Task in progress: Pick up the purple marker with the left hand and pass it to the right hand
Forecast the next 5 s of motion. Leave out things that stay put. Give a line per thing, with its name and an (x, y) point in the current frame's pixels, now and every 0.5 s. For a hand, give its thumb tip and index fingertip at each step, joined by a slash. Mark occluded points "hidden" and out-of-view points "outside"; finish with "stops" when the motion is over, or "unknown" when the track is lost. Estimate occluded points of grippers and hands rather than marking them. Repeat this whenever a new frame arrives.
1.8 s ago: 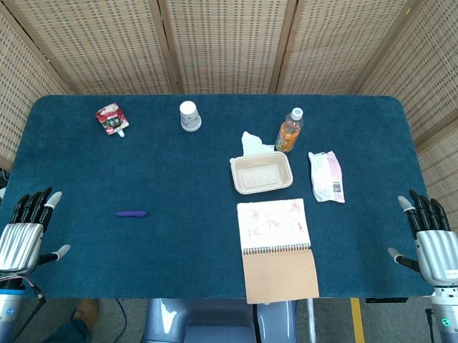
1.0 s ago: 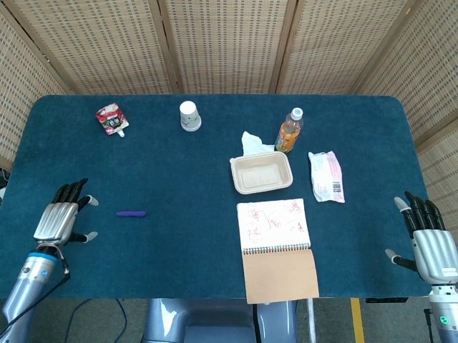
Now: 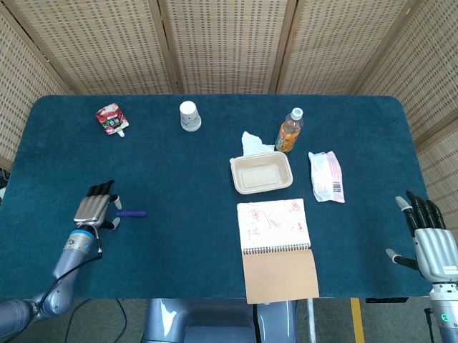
purple marker-like stick: (132, 214) (132, 214) (132, 214) (132, 214) (132, 213) (132, 214) (132, 213) (133, 211) (147, 209) (188, 200) (235, 202)
left hand: (119, 219)/(120, 209) (123, 218)/(125, 209) (122, 217)/(123, 210) (122, 217)/(123, 211) (123, 216)/(124, 210) (123, 216)/(123, 211) (122, 215)/(122, 210) (123, 213)/(123, 208) (139, 213)/(140, 207) (182, 204)/(183, 198) (228, 206)/(230, 200)
right hand: (386, 249)/(396, 197) (389, 249)/(399, 196) (389, 248)/(400, 195) (389, 248)/(400, 195) (389, 249)/(399, 196) (389, 249)/(399, 196) (388, 249)/(399, 196) (387, 249)/(397, 196) (383, 249)/(393, 197) (362, 238)/(365, 190) (327, 221)/(324, 185)

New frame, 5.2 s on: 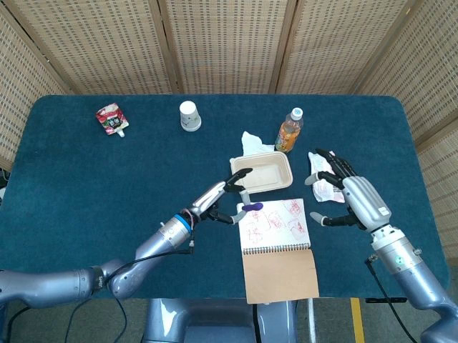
purple marker-like stick: (253, 207) (263, 212) stops
left hand: (245, 211)/(248, 205) (255, 217)/(258, 211) (254, 217)/(256, 212) (255, 218)/(257, 212) (255, 219)/(256, 213) (254, 220)/(256, 214) (255, 221)/(257, 215) (256, 222)/(258, 216) (256, 223)/(258, 217) (256, 223)/(257, 216) (253, 220)/(255, 214)
right hand: (311, 213)/(306, 184) (291, 218)/(286, 196) (279, 221)/(273, 202) (268, 222)/(262, 207) (264, 219)/(259, 206) (264, 218)/(259, 207) (263, 218)/(260, 207) (264, 217)/(261, 209) (266, 217)/(264, 210) (267, 215)/(265, 210) (270, 213)/(267, 209)

